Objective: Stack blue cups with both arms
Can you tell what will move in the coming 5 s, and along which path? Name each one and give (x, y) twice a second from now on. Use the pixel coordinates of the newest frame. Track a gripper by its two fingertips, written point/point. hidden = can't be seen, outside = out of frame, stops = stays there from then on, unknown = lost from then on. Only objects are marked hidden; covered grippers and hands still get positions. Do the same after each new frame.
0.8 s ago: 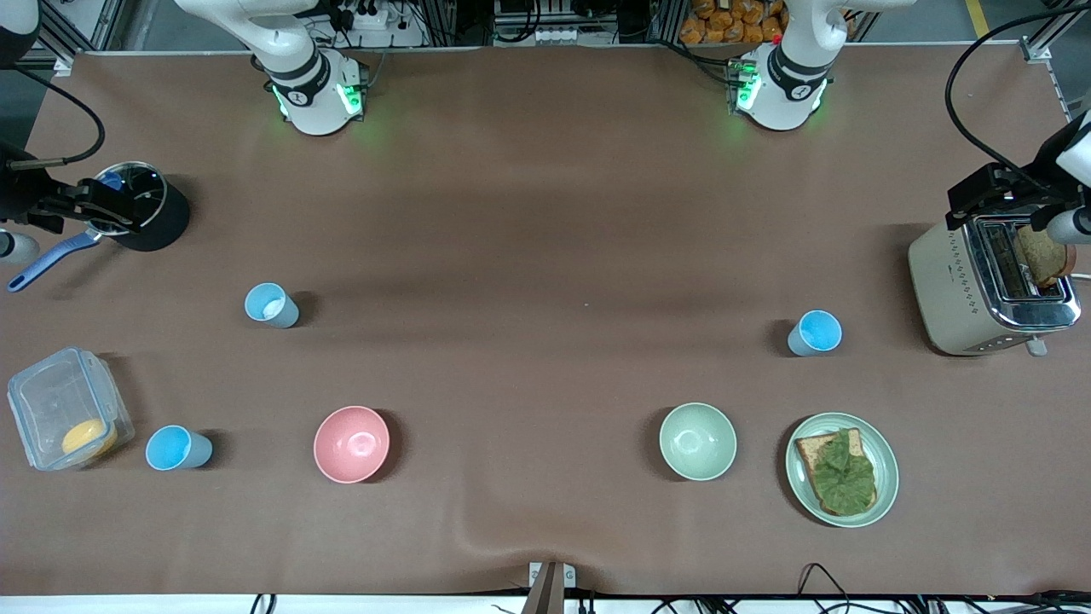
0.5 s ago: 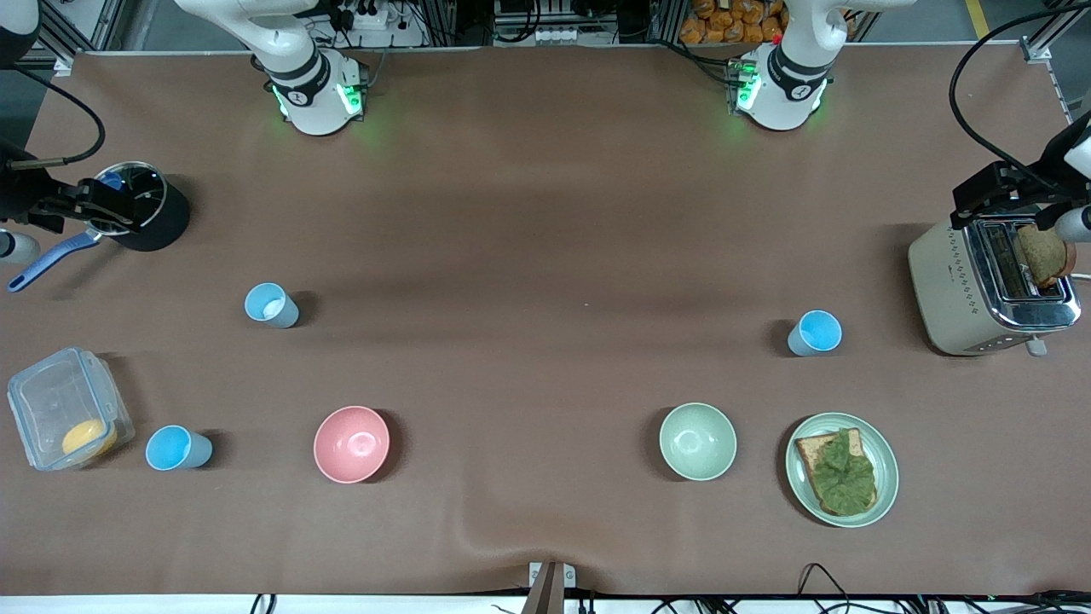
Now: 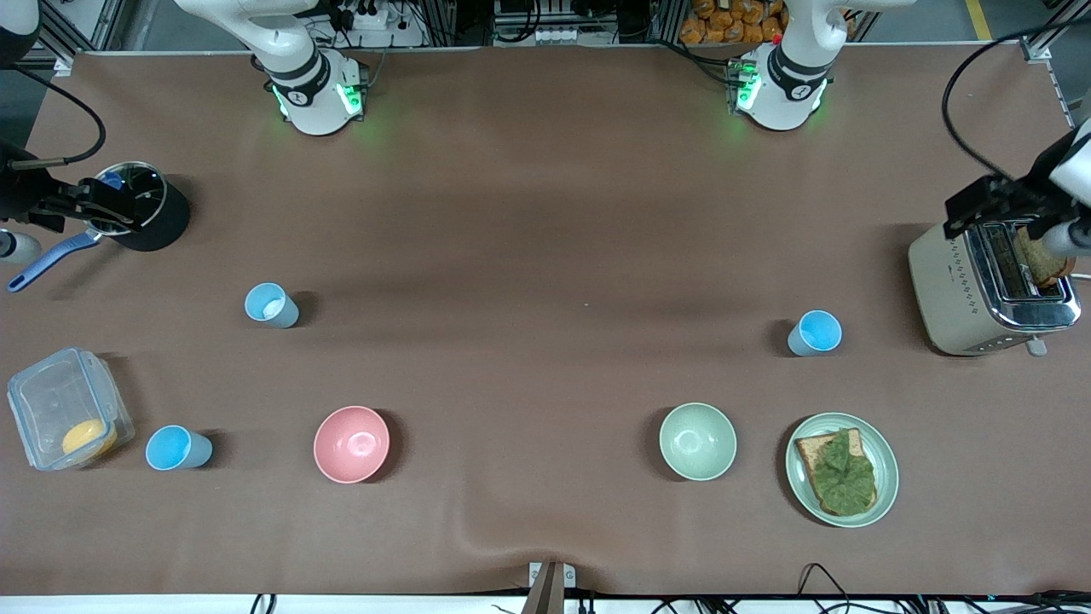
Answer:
pale blue cup: (271, 305) (271, 305) (271, 305) (271, 305) (271, 305) (271, 305) (271, 305) (297, 304) (399, 300) (475, 301) (533, 305)
bright blue cup: (815, 333) (815, 333) (815, 333) (815, 333) (815, 333) (804, 340) (791, 342) stops
robot's left gripper: (949, 235)/(1026, 234) (901, 294)/(963, 293) (846, 315)/(900, 317) (831, 329)/(882, 330) (817, 330)/(862, 331) (815, 335)/(826, 334) (803, 348)/(804, 348) stops
robot's right gripper: (67, 226)/(138, 225) (69, 226)/(139, 225) (105, 250)/(171, 249) (166, 303)/(222, 302) (200, 316)/(249, 312) (214, 310)/(259, 306) (242, 306)/(258, 305) (267, 300)/(269, 300) (369, 299)/(371, 299) (499, 294)/(501, 294) (523, 296)/(526, 297)

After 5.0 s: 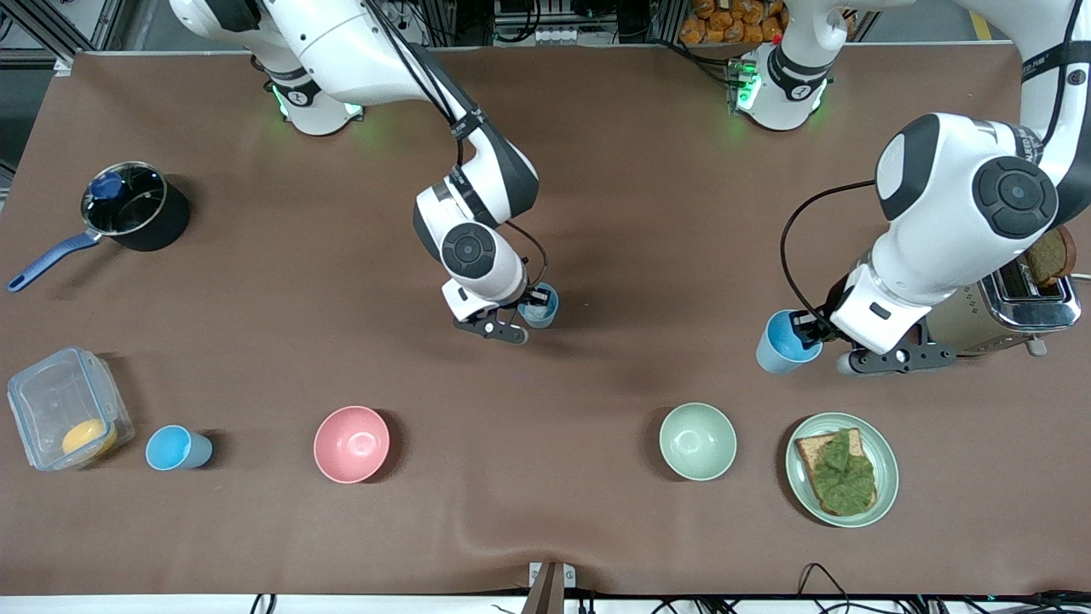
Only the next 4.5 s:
bright blue cup: (788, 343) (724, 325) (592, 292) (533, 287) (534, 296) stops
robot's left gripper: (805, 344)/(807, 344) (739, 326)/(740, 326) (590, 275)/(592, 275) (547, 284)/(548, 284) (548, 288)/(550, 288) (542, 289)/(552, 286) (600, 336)/(650, 316) (824, 315)/(886, 293) (904, 248)/(972, 237) (900, 233)/(968, 225)
robot's right gripper: (521, 297)/(527, 298) (475, 310)/(515, 321) (337, 321)/(388, 332) (219, 329)/(274, 335) (94, 287)/(155, 294) (59, 242)/(122, 249) (58, 231)/(123, 237) stops

